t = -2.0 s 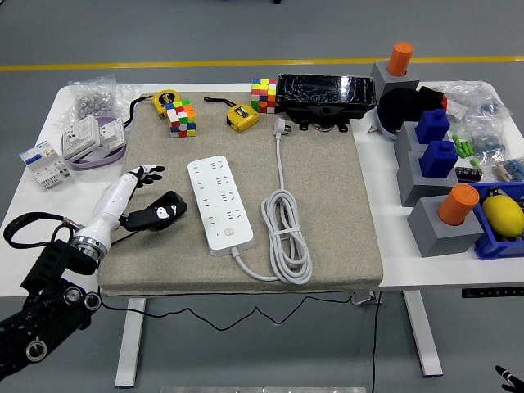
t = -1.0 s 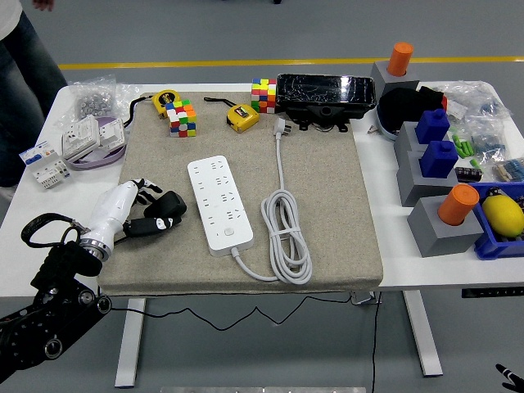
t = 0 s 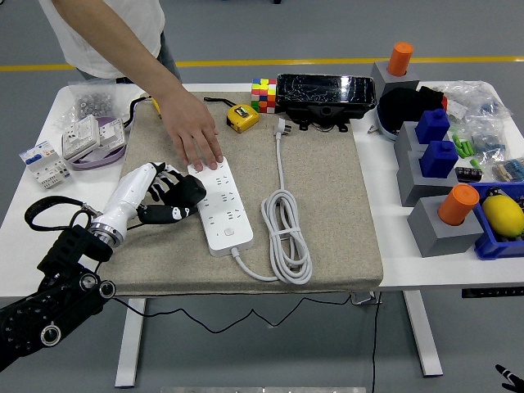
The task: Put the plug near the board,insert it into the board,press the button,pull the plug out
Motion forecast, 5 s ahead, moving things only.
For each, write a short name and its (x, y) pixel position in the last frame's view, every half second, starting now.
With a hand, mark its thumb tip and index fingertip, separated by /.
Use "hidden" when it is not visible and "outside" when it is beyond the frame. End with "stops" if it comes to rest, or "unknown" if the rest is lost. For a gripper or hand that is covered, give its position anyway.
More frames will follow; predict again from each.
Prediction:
black power adapter plug: (185, 193) (189, 196) (189, 198) (189, 198) (188, 201) (188, 204) (188, 205) (189, 203) (192, 200) stops
left robot hand: (196, 210)/(183, 179) (200, 213)/(189, 181) (200, 215)/(189, 183) (201, 216)/(190, 183) (200, 216)/(192, 183) (202, 213)/(196, 175) (207, 217)/(196, 174) (211, 230)/(195, 190) (219, 228)/(204, 189) (231, 225)/(219, 189) (241, 223)/(230, 187)

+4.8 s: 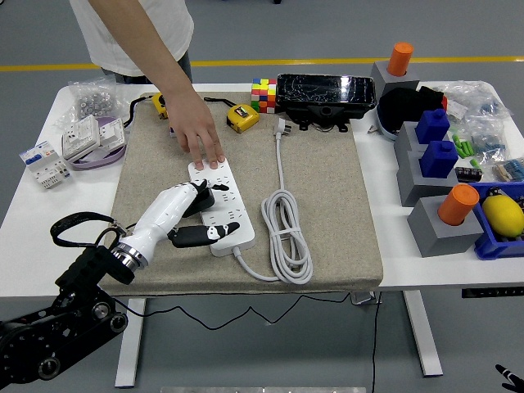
left robot hand: (239, 224)/(228, 188) (243, 222)/(233, 186) (249, 237)/(242, 202) (242, 262)/(235, 222) (239, 269)/(232, 229) (237, 267)/(232, 230) (226, 220)/(219, 195) (207, 164)/(198, 153) (208, 168)/(199, 158) (236, 221)/(231, 202) (239, 254)/(237, 225)

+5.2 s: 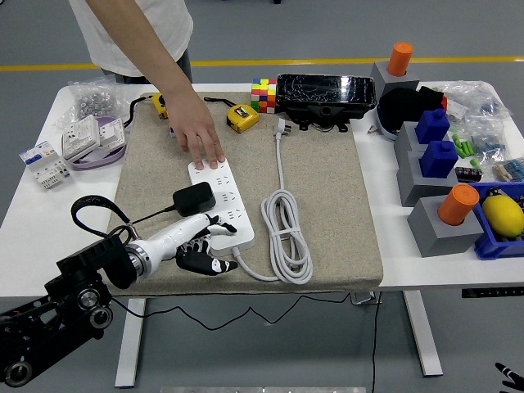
black power adapter plug: (194, 199) (194, 199) (194, 199) (194, 199) (194, 199) (194, 199) (195, 199) (198, 195) (173, 195) (163, 206) (160, 210)
left robot hand: (237, 264)/(236, 231) (234, 262)/(232, 232) (237, 260)/(234, 226) (232, 210)/(225, 182) (225, 197)/(216, 166) (216, 205)/(207, 174) (213, 207)/(203, 181) (215, 199)/(206, 175) (188, 199)/(180, 175) (178, 207)/(169, 185) (178, 214)/(167, 177)
human hand on the left: (213, 133)/(224, 160) (213, 133)/(224, 160) (214, 133)/(224, 160) (214, 133)/(224, 160) (214, 133)/(224, 160) (214, 133)/(224, 160) (214, 133)/(224, 161) (214, 134)/(225, 162) (213, 125)/(219, 154) (65, 31)/(60, 46) (99, 34)/(109, 41)

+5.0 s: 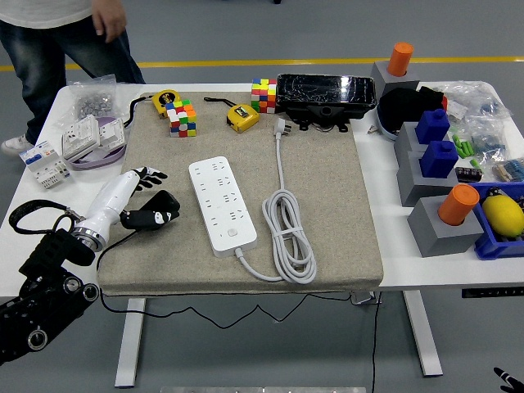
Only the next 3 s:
left robot hand: (178, 214)/(167, 177) (159, 154)/(137, 125) (120, 132)/(111, 125) (120, 133)/(111, 127) (118, 134)/(109, 129) (126, 143)/(117, 138) (125, 153)/(117, 148)
right robot hand: (494, 368)/(500, 387) (492, 366)/(498, 385) (491, 362)/(498, 381) (489, 358)/(495, 376) (488, 357)/(495, 375) (483, 358)/(490, 376) (482, 367)/(489, 384)

